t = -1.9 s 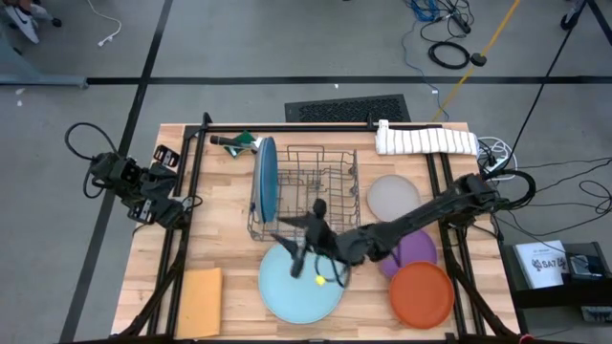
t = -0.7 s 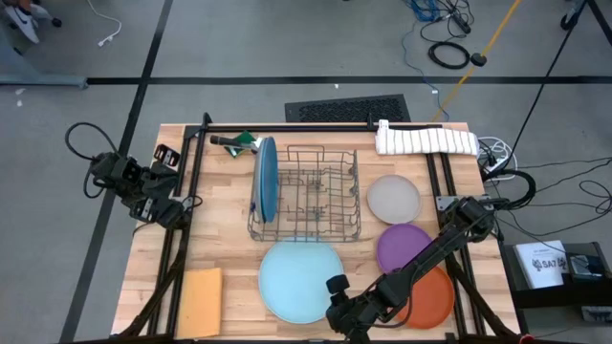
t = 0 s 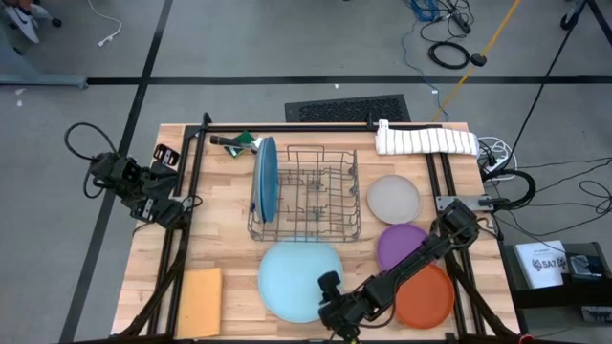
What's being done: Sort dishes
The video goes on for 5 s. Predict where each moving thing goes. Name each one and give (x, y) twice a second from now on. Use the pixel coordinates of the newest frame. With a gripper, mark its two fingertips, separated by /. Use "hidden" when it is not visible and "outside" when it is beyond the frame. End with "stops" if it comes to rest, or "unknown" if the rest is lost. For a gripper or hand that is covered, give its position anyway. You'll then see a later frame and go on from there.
light blue plate: (301, 281) (301, 280) (288, 280) (274, 280) (261, 280) (294, 212) (305, 178) (264, 183) (284, 167) (284, 165) (285, 175)
robot's right gripper: (324, 314)/(320, 303) (323, 313)/(322, 310) (314, 328)/(314, 328) (300, 332)/(300, 332) (289, 319)/(289, 319) (300, 262)/(300, 262) (299, 223)/(299, 223) (263, 229)/(263, 229) (280, 205)/(280, 205) (282, 193)/(282, 193) (280, 193)/(280, 193)

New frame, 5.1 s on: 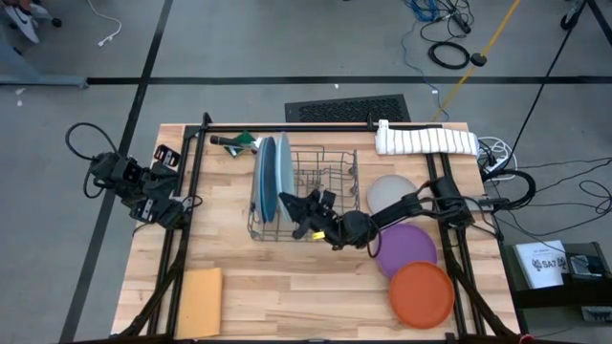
robot's left gripper: (180, 176)/(179, 179) (180, 176)/(179, 179) (180, 175)/(179, 179) (180, 176)/(179, 179) (180, 176)/(179, 179) (180, 176)/(179, 179) (180, 176)/(179, 179) (181, 176)/(180, 180) (188, 172)/(187, 176) (190, 169)/(190, 173) (196, 177)/(195, 180)
robot's right gripper: (281, 193)/(281, 193) (277, 193)/(277, 193) (276, 194)/(276, 194) (276, 196)/(276, 196) (273, 201)/(276, 197) (269, 208)/(276, 201) (272, 217)/(278, 206) (295, 247)/(300, 230) (320, 267)/(324, 251) (323, 277)/(325, 260) (315, 272)/(317, 255)

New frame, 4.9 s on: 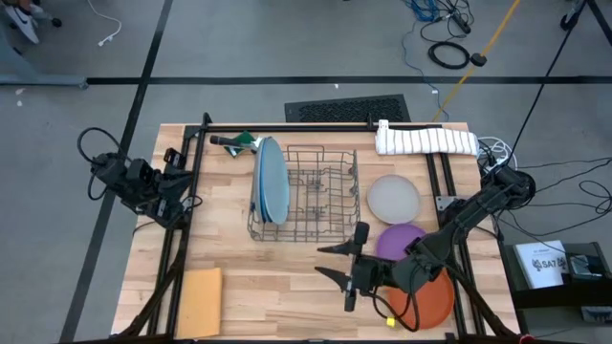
robot's left gripper: (196, 174)/(195, 178) (210, 217)/(208, 221) (213, 214)/(211, 218) (224, 221)/(222, 226) (230, 239)/(228, 244) (221, 235)/(219, 239) (226, 226)/(225, 230) stops
robot's right gripper: (315, 269)/(318, 252) (309, 268)/(311, 251) (308, 266)/(309, 250) (347, 262)/(354, 247) (388, 302)/(393, 285) (370, 324)/(371, 310) (383, 296)/(386, 285) (411, 271)/(411, 260) (405, 275)/(403, 264) (403, 269)/(401, 259) (399, 272)/(397, 267)

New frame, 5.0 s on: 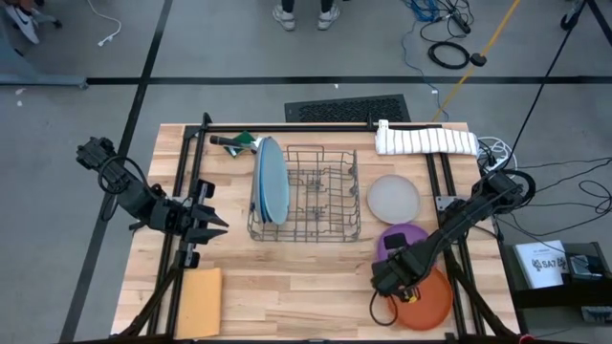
orange plate: (420, 296) (397, 293) (373, 289) (347, 283) (311, 263) (298, 217) (300, 166) (296, 162) (297, 179) (297, 187) (297, 189)
robot's left gripper: (227, 226)/(226, 231) (227, 226)/(226, 231) (227, 226)/(226, 231) (227, 226)/(226, 231) (228, 227)/(226, 231) (229, 229)/(228, 234) (229, 227)/(229, 232) (231, 222)/(230, 226) (242, 190)/(243, 194) (263, 186)/(268, 200) (279, 176)/(287, 189)
robot's right gripper: (399, 272)/(398, 266) (397, 271)/(397, 271) (377, 264)/(377, 264) (350, 252)/(350, 252) (316, 233)/(316, 233) (308, 192)/(308, 192) (330, 147)/(330, 147) (322, 148)/(322, 148) (323, 164)/(323, 164) (323, 172)/(323, 172) (323, 174)/(323, 174)

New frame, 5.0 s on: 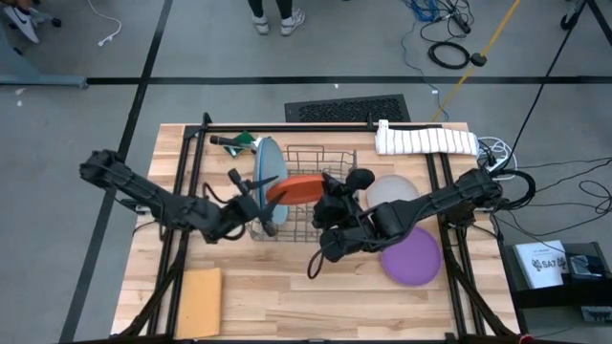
orange plate: (297, 189) (300, 193) (303, 183) (306, 172) (319, 205) (302, 243) (297, 230) (318, 186) (318, 188) (318, 190) (320, 194)
robot's left gripper: (279, 176)/(287, 189) (288, 181)/(289, 183) (284, 175)/(285, 176) (281, 156)/(282, 157) (300, 176)/(301, 177) (298, 216)/(297, 218) (304, 188)/(304, 189) (311, 155)/(311, 155) (311, 158)/(311, 158) (312, 164)/(312, 164) (311, 163)/(311, 165)
robot's right gripper: (323, 174)/(323, 174) (324, 184)/(324, 184) (325, 213)/(330, 205) (342, 246)/(348, 235) (353, 266)/(358, 254) (351, 273)/(355, 261) (329, 257)/(333, 247) (336, 245)/(337, 240) (334, 227)/(332, 224) (327, 207)/(325, 204) (322, 215)/(322, 215)

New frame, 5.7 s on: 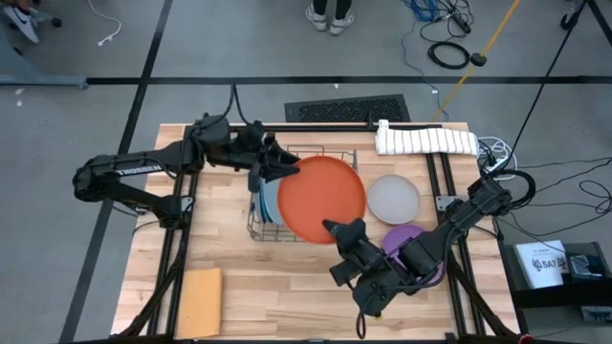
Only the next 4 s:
orange plate: (321, 200) (317, 207) (307, 203) (308, 193) (310, 189) (312, 190) (312, 191) stops
robot's left gripper: (302, 160)/(300, 168) (279, 148)/(276, 159) (269, 169)/(264, 183) (284, 182)/(280, 195) (295, 195)/(290, 207) (293, 196)/(289, 207) (303, 204)/(301, 211) (300, 212)/(299, 212) (298, 212)/(298, 212)
robot's right gripper: (324, 222)/(324, 221) (320, 242)/(320, 241) (317, 223)/(316, 222) (323, 205)/(321, 203) (326, 198)/(324, 197) (327, 199)/(326, 197) (325, 197)/(324, 196) (325, 198)/(323, 194) (328, 196)/(323, 180)

